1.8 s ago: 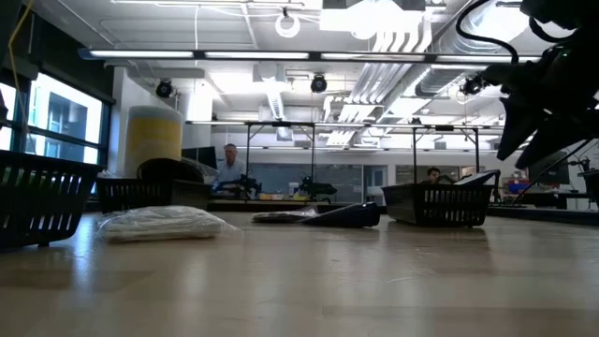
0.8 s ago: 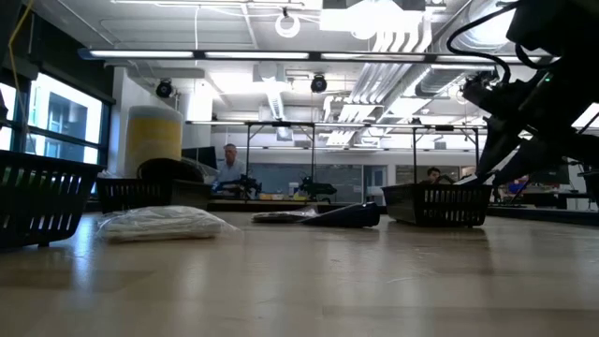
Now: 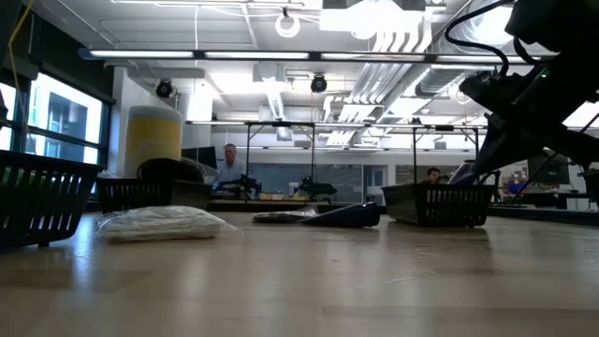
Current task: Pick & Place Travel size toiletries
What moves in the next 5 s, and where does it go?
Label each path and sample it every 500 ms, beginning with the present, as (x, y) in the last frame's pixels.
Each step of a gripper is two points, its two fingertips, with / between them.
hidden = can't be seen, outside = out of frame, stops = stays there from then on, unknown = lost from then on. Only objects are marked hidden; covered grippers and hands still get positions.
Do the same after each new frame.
dark toiletry tube: (454, 185) (419, 137) (423, 144) (420, 160) (417, 176) hidden hidden hidden hidden hidden hidden
robot's right gripper: (474, 170)/(474, 170) (442, 121)/(442, 121) (441, 128)/(441, 128) (437, 144)/(437, 144) (427, 151)/(428, 149) (421, 136)/(423, 129) (407, 63)/(409, 65) outside outside outside outside

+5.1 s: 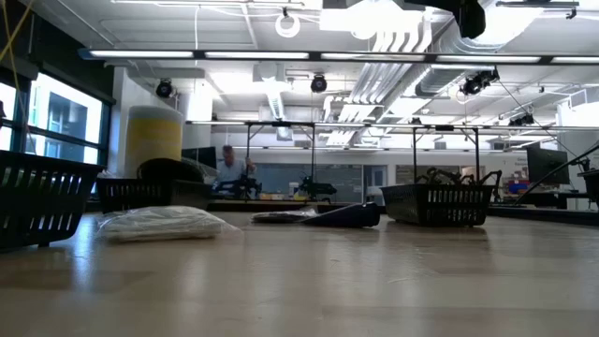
robot's left gripper: outside (293, 33)/(292, 32) (301, 77)/(298, 79) (298, 81)/(295, 83) (300, 121)/(296, 125) (293, 166)/(288, 169) (305, 194)/(299, 201) (305, 206)/(299, 213) (301, 213)/(295, 220) (298, 217)/(297, 217) (296, 205)/(296, 205)
robot's right gripper: outside outside outside/(402, 0) outside outside (405, 2)/(405, 6) stops

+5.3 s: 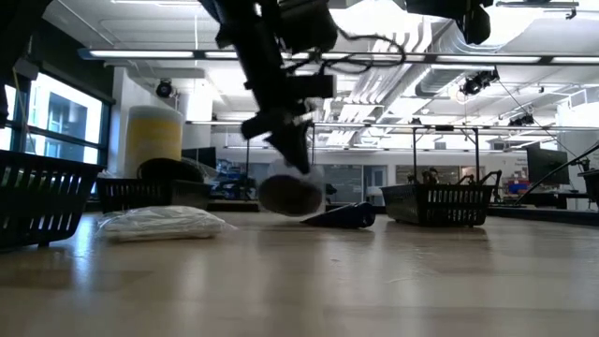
round black compact in clear wrapper: (291, 192) (291, 154) (269, 126) (221, 95) (181, 139) (170, 166) (168, 169) (161, 172) stops
robot's left gripper: (305, 173)/(305, 173) (309, 126)/(309, 126) (286, 103)/(286, 103) (240, 74)/(240, 74) (201, 117)/(201, 117) (191, 147)/(191, 147) (192, 143)/(189, 145) (229, 96)/(226, 96) (252, 82)/(251, 82) (251, 83)/(250, 82) (243, 67)/(241, 65)
robot's right gripper: (405, 4)/(406, 8) (405, 4)/(406, 9) (405, 5)/(406, 9) (405, 2)/(406, 6) (404, 0)/(405, 4) outside/(405, 3) outside/(405, 3) outside/(405, 3) outside outside outside

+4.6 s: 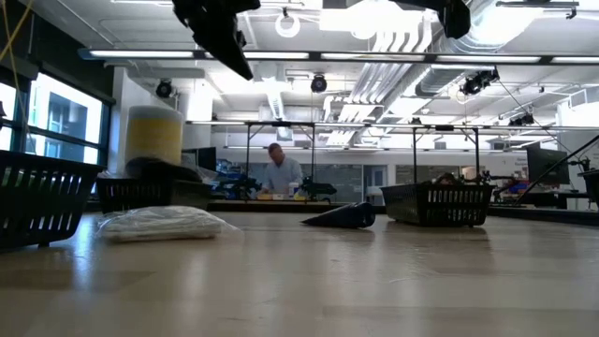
clear bag of white toiletries: (164, 224) (164, 224) (164, 224) (164, 224) (184, 223) (233, 222) (293, 221) (318, 222) stops
robot's left gripper: (250, 79)/(248, 78) (233, 67)/(231, 64) (201, 127)/(197, 125) (181, 161)/(176, 158) (152, 200)/(150, 199) (210, 216)/(209, 215) (286, 225)/(286, 225) (329, 197)/(329, 197) (356, 167)/(356, 167) (355, 125)/(355, 125) (330, 105)/(330, 105)

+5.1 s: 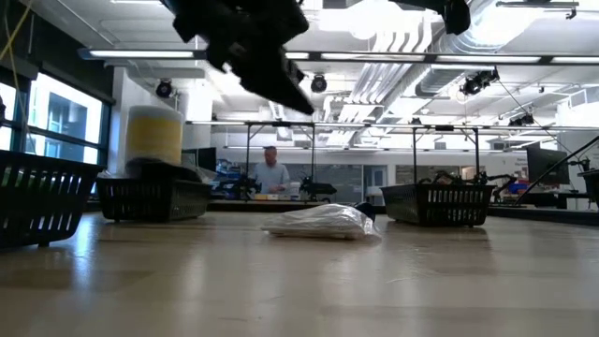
clear bag of white toiletries: (321, 223) (321, 223) (321, 223) (321, 223) (327, 223) (342, 224) (348, 225) stops
robot's left gripper: (313, 111)/(313, 111) (299, 158)/(299, 158) (303, 181)/(303, 181) (297, 213)/(297, 213) (316, 217)/(316, 217) (350, 203)/(350, 203) (349, 157)/(349, 157) (342, 56)/(342, 56) outside outside outside

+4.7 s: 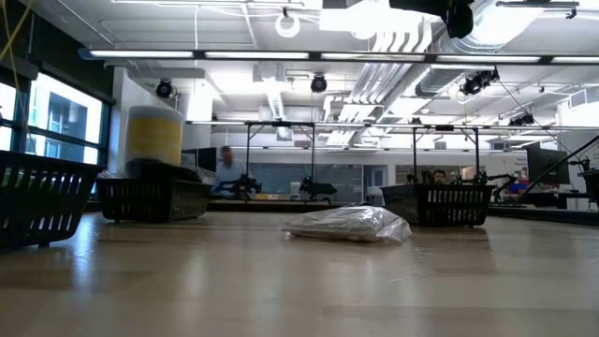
robot's right gripper: outside/(389, 3) outside/(389, 3) outside/(389, 3) outside/(389, 3) outside/(389, 3) outside/(389, 3) outside/(389, 3) outside/(389, 3) outside outside (360, 6)/(360, 6)

